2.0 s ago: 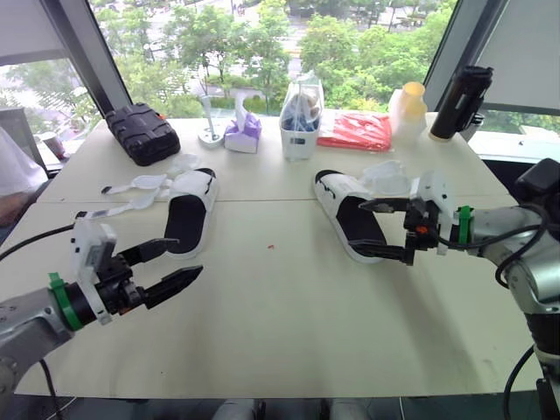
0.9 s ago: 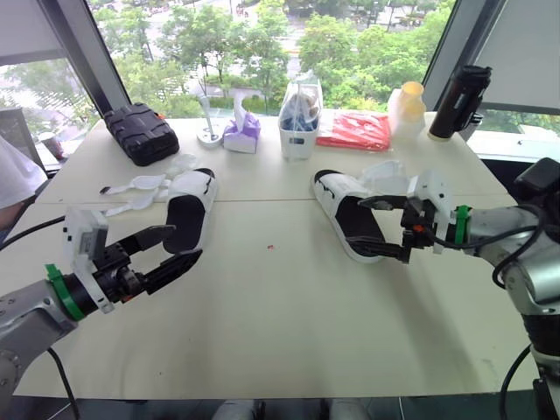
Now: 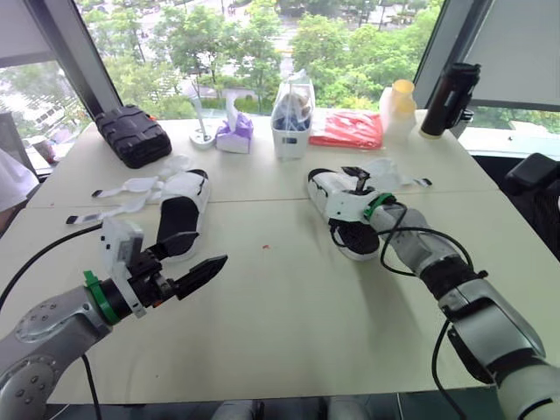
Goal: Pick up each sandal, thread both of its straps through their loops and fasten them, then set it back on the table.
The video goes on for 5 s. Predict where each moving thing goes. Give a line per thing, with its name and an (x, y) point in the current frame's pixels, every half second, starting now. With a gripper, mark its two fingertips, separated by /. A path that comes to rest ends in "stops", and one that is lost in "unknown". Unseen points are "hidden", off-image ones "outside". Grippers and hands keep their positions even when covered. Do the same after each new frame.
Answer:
white and black strap sandal: (343, 211) (330, 209) (328, 211) (316, 266) (302, 285) (303, 284) (303, 285) (307, 285) stops
left gripper: (200, 233)/(227, 255) (202, 238)/(230, 260) (207, 241)/(235, 263) (211, 236)/(238, 259) (214, 240)/(241, 265) (221, 255)/(243, 281) (232, 270)/(237, 284) (251, 281)/(256, 286) (266, 281)/(270, 286) (282, 281)/(283, 286) (282, 281)/(283, 286)
right gripper: (341, 168)/(324, 198) (321, 178)/(319, 190) (306, 184)/(308, 194) (288, 256)/(292, 263) (274, 272)/(283, 281) (289, 240)/(311, 271) (328, 194)/(330, 238) (335, 173)/(324, 211) (333, 184)/(318, 209) (330, 194)/(313, 207) (286, 221)/(284, 224)

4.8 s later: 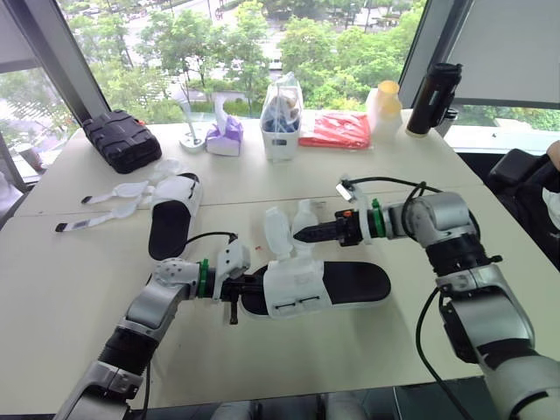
white and black strap sandal: (311, 284) (311, 284) (311, 284) (313, 285) (315, 286) (317, 286) (320, 287) stops
left gripper: (282, 281)/(283, 286) (282, 281)/(283, 286) (283, 283)/(285, 288) (285, 283)/(287, 289) (287, 284)/(289, 289) (289, 288)/(290, 294) (291, 293)/(291, 299) stops
right gripper: (295, 234)/(292, 237) (273, 201)/(272, 204) (279, 175)/(277, 178) (288, 235)/(292, 254) (297, 295)/(307, 330) (314, 315)/(321, 353) (333, 325)/(335, 363) (344, 335)/(342, 365) (322, 328)/(320, 332) (305, 258)/(304, 262) (300, 263)/(298, 267)

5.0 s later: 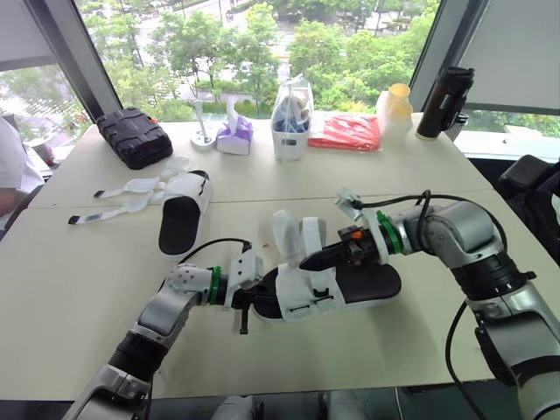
white and black strap sandal: (323, 287) (323, 287) (323, 287) (323, 287) (323, 287) (323, 287) (323, 287) (325, 290) (329, 295) (332, 299) (333, 299)
right gripper: (300, 263)/(298, 267) (303, 270)/(301, 273) (301, 262)/(299, 265) (302, 267)/(300, 270) (300, 266)/(298, 270) (298, 266)/(297, 270) (300, 269)/(298, 272) (307, 275)/(306, 278) (307, 283)/(306, 286) (306, 289)/(305, 293) (309, 291)/(308, 299)

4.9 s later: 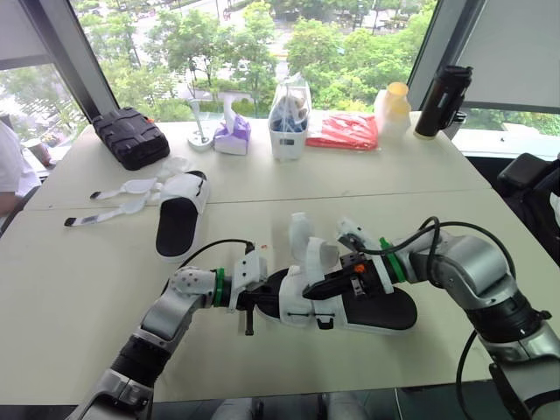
right gripper: (304, 291)/(302, 296) (331, 287)/(333, 311) (352, 294)/(355, 333) (347, 343)/(347, 384) (320, 321)/(318, 358) (331, 345)/(329, 371) (341, 370)/(340, 384) (350, 380)/(350, 388) (357, 370)/(360, 378) (340, 329)/(341, 335) (318, 279)/(316, 283)

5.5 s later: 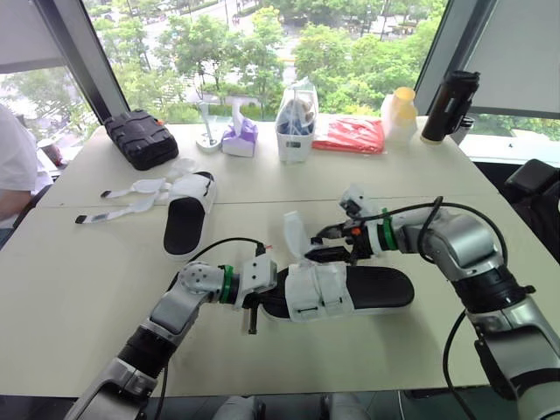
right gripper: (316, 234)/(304, 255) (313, 231)/(305, 246) (309, 228)/(306, 237) (309, 222)/(308, 226) (310, 215)/(309, 218) (307, 215)/(306, 219) (306, 222)/(305, 225) (309, 228)/(306, 233) (311, 227)/(305, 233) (313, 225)/(303, 234) (296, 228)/(288, 235)

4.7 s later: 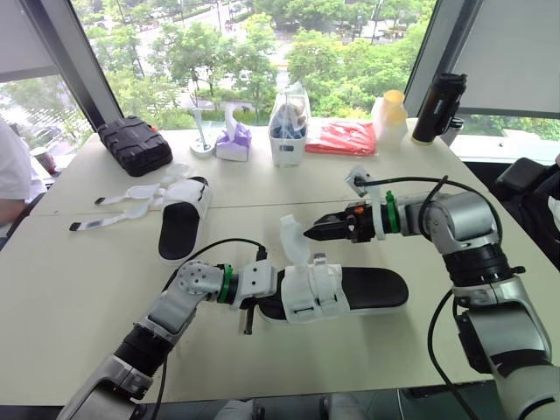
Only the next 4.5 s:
right gripper: (313, 224)/(303, 234) (284, 230)/(278, 236) (259, 232)/(257, 234) (251, 213)/(249, 215) (254, 210)/(252, 213) (272, 215)/(270, 219) (299, 277)/(308, 301) (332, 338)/(354, 385) (347, 334)/(358, 380) (338, 321)/(339, 357)

